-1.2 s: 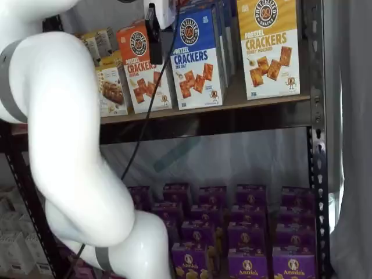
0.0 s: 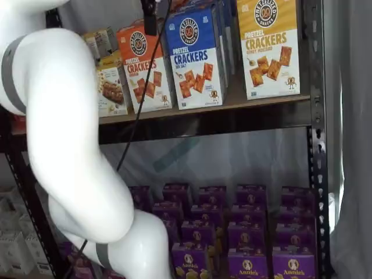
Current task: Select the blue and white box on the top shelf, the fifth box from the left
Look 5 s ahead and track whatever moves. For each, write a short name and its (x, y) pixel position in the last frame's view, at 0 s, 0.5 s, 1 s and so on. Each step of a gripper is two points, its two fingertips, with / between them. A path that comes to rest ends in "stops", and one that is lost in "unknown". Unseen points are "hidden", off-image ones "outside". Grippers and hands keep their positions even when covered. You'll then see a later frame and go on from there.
blue and white pretzel cracker box: (196, 59) (196, 59) (196, 59) (196, 59) (195, 59) (195, 59) (194, 60) (193, 60) (191, 60) (188, 61) (178, 72)
robot gripper: (151, 35)/(162, 31) (157, 29)/(166, 27) (165, 29)/(173, 27) (174, 30)/(180, 28) (178, 32)/(183, 30) (179, 36)/(184, 33) (180, 39)/(184, 35) (179, 38)/(184, 35) (178, 38)/(183, 35) (176, 39)/(181, 36) (165, 47)/(171, 44)

